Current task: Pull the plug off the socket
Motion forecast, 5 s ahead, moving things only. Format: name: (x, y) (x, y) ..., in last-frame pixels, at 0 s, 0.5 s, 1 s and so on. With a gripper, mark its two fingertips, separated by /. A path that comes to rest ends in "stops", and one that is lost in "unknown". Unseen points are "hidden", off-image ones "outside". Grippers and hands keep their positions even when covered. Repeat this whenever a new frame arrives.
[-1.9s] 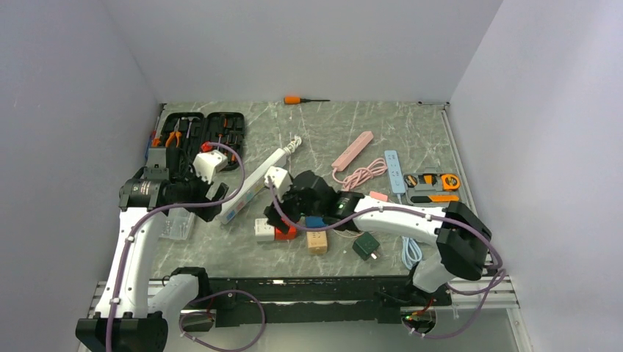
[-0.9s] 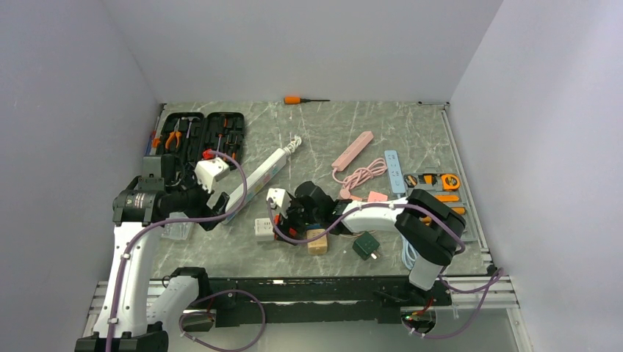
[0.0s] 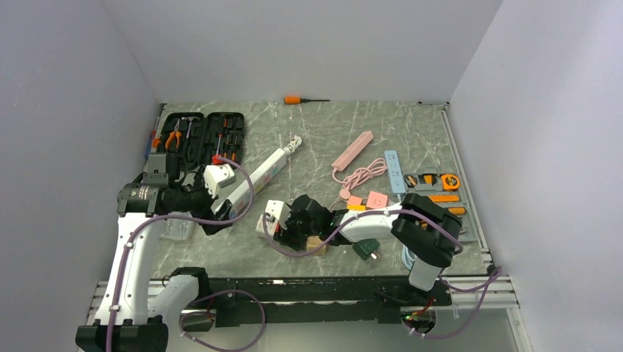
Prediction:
white cube socket: (265, 227) (257, 213) (247, 208) (242, 210) (236, 207) (237, 210) (244, 209) (251, 206) (272, 224) (267, 222) (254, 214)
red cube socket: (283, 232) (275, 219) (266, 213) (261, 214) (255, 211) (256, 216) (262, 215) (268, 213) (292, 228) (286, 228) (272, 220)
robot's left gripper: (218, 198)/(233, 223) (224, 195)/(231, 230) (235, 203)/(233, 227) (243, 204)/(240, 219) (243, 202)/(240, 214) (245, 205)/(241, 218) (249, 206)/(245, 218) (251, 202)/(246, 214) (225, 185)/(222, 193) (226, 180)/(218, 202) (241, 190)/(237, 215)
robot's right gripper: (281, 242)/(285, 224) (271, 229)/(275, 211) (262, 225)/(264, 209) (259, 228)/(262, 212) (249, 226)/(252, 210) (253, 229)/(256, 214) (261, 230)/(265, 213) (267, 229)/(272, 212) (293, 245)/(298, 229) (297, 252)/(303, 236) (270, 231)/(276, 215)

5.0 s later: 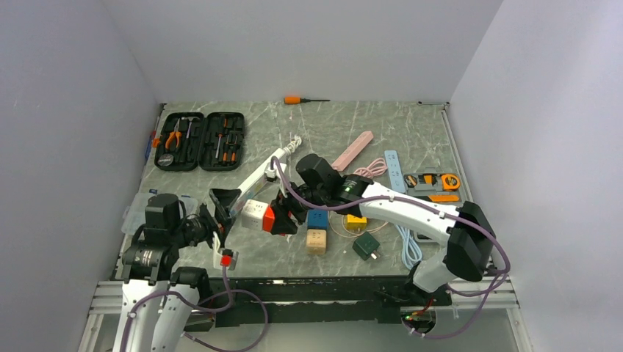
white cube socket: (254, 214) (249, 215) (247, 210) (240, 203) hidden hidden hidden hidden hidden hidden (276, 205)
red cube socket: (273, 220) (268, 219) (264, 214) (257, 208) (262, 211) (280, 217) (308, 195) (322, 190) (328, 189) stops
robot's left gripper: (241, 192)/(237, 216) (247, 192)/(240, 216) (251, 200)/(242, 223) (252, 193)/(249, 208) (256, 195)/(250, 208) (243, 188)/(235, 201) (257, 197)/(248, 212) (278, 208)/(269, 224) (279, 208)/(273, 225) (284, 200)/(282, 223) (283, 178)/(288, 203)
robot's right gripper: (271, 231)/(277, 216) (266, 231)/(272, 216) (261, 226)/(267, 211) (254, 222)/(259, 208) (258, 224)/(264, 209) (283, 241)/(289, 226) (303, 199)/(316, 189) (316, 192)/(331, 186) (318, 190)/(339, 185) (323, 174)/(346, 171) (345, 191)/(354, 190)

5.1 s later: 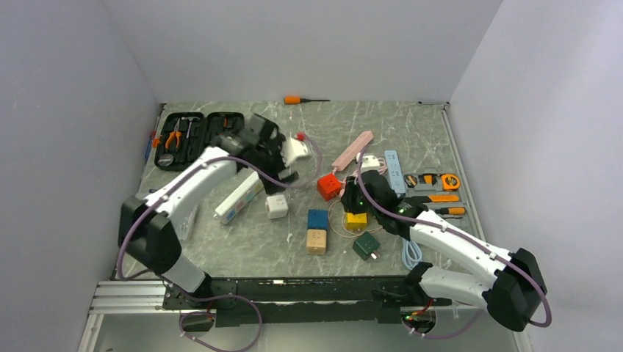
blue cube socket: (317, 220) (316, 220) hidden hidden hidden (310, 238) (310, 242) (310, 244) (310, 245) (306, 245) (298, 246)
tan cube socket: (316, 242) (315, 241) (300, 242) (292, 243) (291, 243) (290, 241) (290, 240) (290, 239) (290, 239) (287, 239) (280, 239)
robot's left gripper: (276, 165)/(284, 190) (243, 176)/(255, 202) (234, 184)/(248, 210) (231, 190)/(245, 215) (221, 191)/(237, 217) (222, 192)/(238, 218) (223, 192)/(239, 218) (225, 192)/(240, 217) (231, 197)/(243, 223) (236, 197)/(245, 227) (239, 198)/(245, 230)
robot's right gripper: (342, 199)/(348, 198) (329, 226)/(332, 224) (302, 243)/(303, 242) (294, 204)/(299, 200) (288, 212)/(293, 208) (308, 225)/(313, 222) (309, 224)/(329, 216) (322, 244)/(345, 233) (301, 244)/(319, 222) (298, 258)/(311, 234) (298, 256)/(307, 241)

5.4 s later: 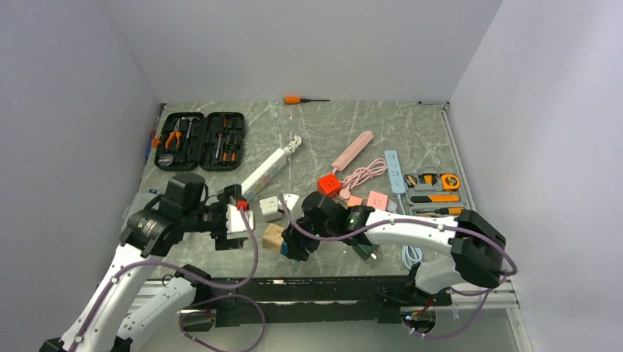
blue cube socket: (291, 246) (283, 230) (282, 229) (281, 229) (280, 227) (282, 224) (290, 227) (308, 245) (294, 232) (282, 220) (278, 216)
tan cube socket: (274, 238) (265, 221) (264, 220) (264, 221) (264, 220) (266, 219) (273, 223) (290, 240) (276, 226) (264, 215) (261, 212)
robot's left gripper: (247, 202)/(249, 236) (264, 212)/(255, 245) (273, 210)/(264, 231) (271, 207)/(264, 225) (268, 207)/(261, 225) (274, 203)/(267, 219) (268, 194)/(263, 210) (225, 170)/(222, 198) (248, 191)/(242, 220) (270, 203)/(261, 231) (268, 197)/(263, 215)
robot's right gripper: (288, 255)/(296, 239) (278, 238)/(285, 224) (275, 245)/(279, 231) (268, 245)/(274, 228) (268, 243)/(272, 230) (275, 241)/(281, 226) (279, 235)/(286, 220) (315, 264)/(325, 252) (299, 249)/(310, 237) (274, 233)/(284, 221) (273, 231)/(282, 219)

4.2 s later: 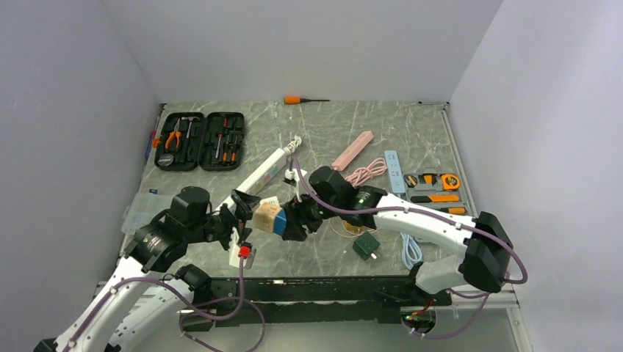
blue cube socket: (284, 223) (281, 219) (277, 215) (278, 220) (279, 218) (287, 217) (300, 224) (324, 238) (335, 214) (343, 200) (349, 192)
tan cube socket: (266, 217) (263, 214) (260, 211) (260, 213) hidden (268, 211) (278, 202) hidden hidden hidden (296, 215)
robot's left gripper: (260, 199)/(252, 228) (270, 199)/(262, 227) (267, 197)/(262, 215) (268, 201)/(262, 218) (270, 199)/(262, 214) (279, 196)/(272, 210) (282, 192)/(275, 207) (254, 193)/(246, 208) (280, 189)/(273, 206) (300, 208)/(293, 223) (308, 202)/(300, 227)
robot's right gripper: (284, 237)/(294, 225) (273, 234)/(282, 222) (273, 231)/(282, 219) (266, 232)/(274, 221) (268, 232)/(276, 219) (277, 230)/(287, 217) (293, 234)/(303, 221) (316, 253)/(326, 241) (325, 220)/(341, 215) (334, 202)/(351, 201) (337, 192)/(354, 192)

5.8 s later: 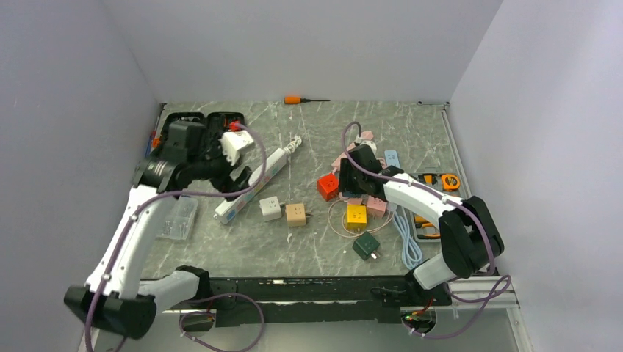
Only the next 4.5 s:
white cube socket: (271, 208) (271, 208) (273, 210) (274, 211) (274, 212) (274, 212) (274, 213) (293, 232) (297, 237) (298, 238)
tan cube socket: (296, 215) (296, 215) (296, 215) (296, 215) (296, 215) (296, 215) (296, 215) (308, 217) (311, 218) hidden
long white power strip: (253, 186) (253, 186) (258, 191) (261, 195) (262, 197) (262, 197) (263, 199) (282, 210) (286, 213) (287, 213)
robot's left gripper: (235, 163)/(251, 188) (196, 167)/(220, 177) (202, 187)/(226, 195) (195, 172)/(221, 179) (202, 174)/(228, 181) stops
robot's right gripper: (341, 186)/(358, 187) (349, 177)/(366, 180) (348, 176)/(364, 179) (343, 166)/(369, 168) (300, 155)/(327, 151) (257, 154)/(280, 145) (238, 196)/(256, 182) (264, 205)/(281, 190) (271, 182)/(290, 169) (253, 228)/(265, 212)

